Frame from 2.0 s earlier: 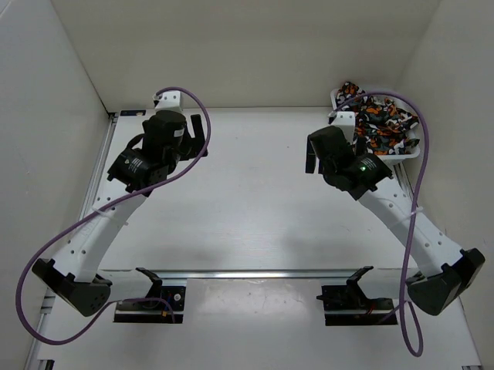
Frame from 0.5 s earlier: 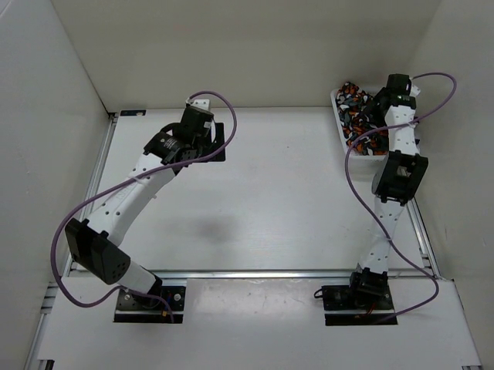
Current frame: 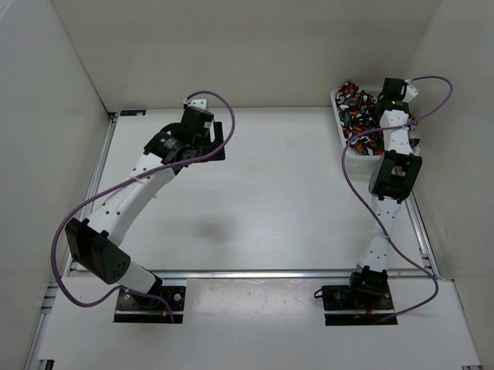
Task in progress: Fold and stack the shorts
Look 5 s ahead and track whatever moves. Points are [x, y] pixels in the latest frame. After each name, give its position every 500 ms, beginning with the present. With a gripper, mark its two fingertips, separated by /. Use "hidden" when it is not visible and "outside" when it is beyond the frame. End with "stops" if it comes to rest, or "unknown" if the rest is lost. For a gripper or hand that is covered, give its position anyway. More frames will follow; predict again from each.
orange camouflage shorts: [377, 123] [355, 78] [314, 100] [277, 155] [245, 203] [245, 203] [245, 202] [222, 162] [222, 174] [223, 177] [234, 177]
robot's left gripper: [192, 154]/[219, 152] [181, 157]/[208, 152] [121, 134]/[148, 117] [167, 192]/[190, 182] [177, 176]/[197, 166] [156, 202]/[174, 188] [170, 182]/[170, 182] [152, 96]/[157, 92] [162, 135]/[180, 125] [223, 224]/[239, 221] [237, 230]/[256, 227]
robot's right gripper: [376, 118]/[376, 118] [366, 37]/[366, 37] [276, 85]/[281, 85] [279, 146]/[305, 148] [271, 169]/[296, 169] [242, 144]/[264, 139] [245, 158]/[245, 158] [263, 142]/[267, 141] [273, 165]/[293, 165] [260, 152]/[274, 153] [264, 160]/[264, 160]

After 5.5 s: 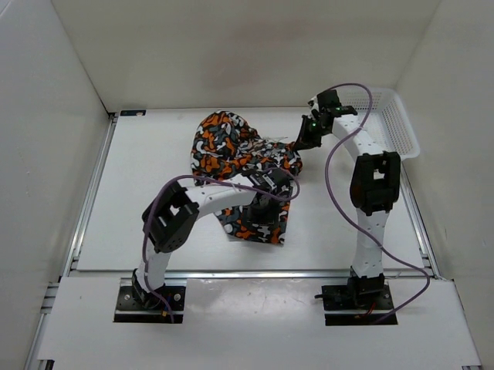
orange camouflage shorts: [245, 177] [250, 176] [254, 175] [257, 147] [244, 133] [254, 174] [256, 181] [256, 181] [257, 179] [258, 172] [247, 105]
robot's left gripper: [252, 230]/[271, 232] [268, 225]/[289, 228] [284, 231]/[289, 232] [232, 176]/[232, 176] [164, 129]/[164, 129] [180, 212]/[185, 210] [186, 240]/[206, 225] [187, 241]/[198, 229] [194, 222]/[194, 222] [195, 206]/[195, 206] [147, 78]/[147, 78]
robot's right gripper: [293, 149]/[293, 149] [296, 146]/[296, 146] [304, 147]/[304, 147] [306, 118]/[306, 118] [313, 126]/[313, 126] [326, 193]/[337, 199] [321, 220]/[335, 230] [320, 221]/[333, 231] [315, 220]/[325, 230] [315, 212]/[315, 212] [345, 78]/[345, 78]

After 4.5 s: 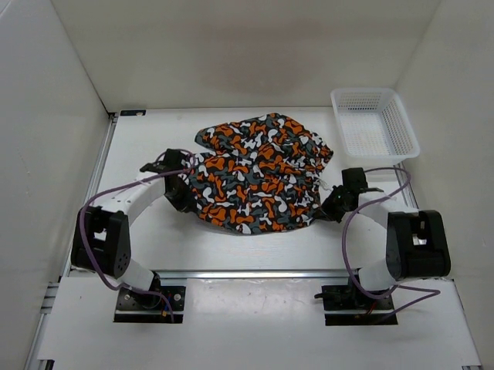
orange camouflage shorts: [259, 176] [249, 102] [214, 148] [222, 189] [244, 185] [240, 183] [247, 194] [260, 211] [261, 218] [261, 219] [253, 212]
robot's left gripper: [196, 209]/[196, 209] [153, 80]/[153, 80] [74, 104]/[74, 104] [112, 101]/[112, 101] [172, 101]/[172, 101] [165, 110]/[165, 110] [193, 162]/[193, 162] [221, 224]/[221, 224] [209, 254]/[227, 251] [215, 223]/[218, 222] [214, 222]/[214, 222]
robot's right gripper: [315, 215]/[315, 215] [343, 80]/[343, 80] [353, 114]/[353, 114] [346, 134]/[346, 134] [313, 133]/[313, 133] [296, 126]/[296, 126] [315, 150]/[315, 150] [332, 180]/[332, 180] [335, 202]/[347, 207] [336, 185]/[336, 185] [321, 209]/[321, 209]

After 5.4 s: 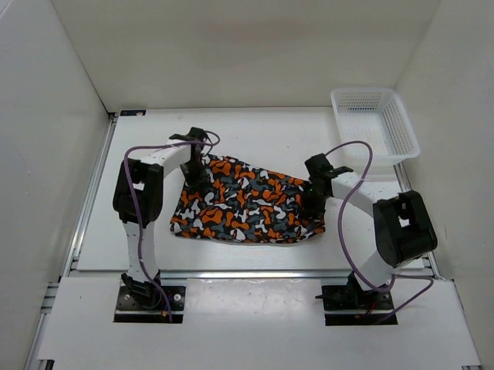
orange camouflage shorts: [244, 203] [243, 202] [242, 201] [257, 194] [255, 186] [244, 186] [241, 187] [241, 187] [239, 186] [239, 191] [240, 194]
robot's left gripper: [202, 193]/[203, 192] [181, 183]/[188, 180] [172, 197]/[179, 193] [189, 198]/[189, 198] [207, 203]/[207, 203] [207, 203]/[207, 203] [206, 203]/[209, 202] [197, 190]/[197, 190] [214, 165]/[214, 165] [208, 184]/[208, 184] [207, 184]/[207, 184]
robot's right gripper: [300, 214]/[305, 216] [314, 193]/[337, 201] [313, 210]/[318, 212] [327, 191]/[327, 191] [288, 148]/[288, 148] [234, 169]/[234, 169] [218, 180]/[232, 180] [254, 172]/[254, 172] [251, 186]/[251, 186] [254, 218]/[254, 218] [230, 174]/[230, 174]

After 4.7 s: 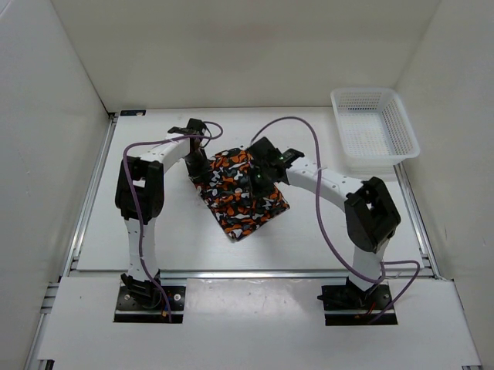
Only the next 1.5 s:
robot's left gripper: [207, 184]/[207, 184] [206, 183]/[206, 183] [206, 173]/[206, 173] [184, 139]/[198, 133]
robot's right gripper: [250, 200]/[250, 200] [233, 198]/[233, 198] [240, 216]/[240, 216] [270, 146]/[298, 148]

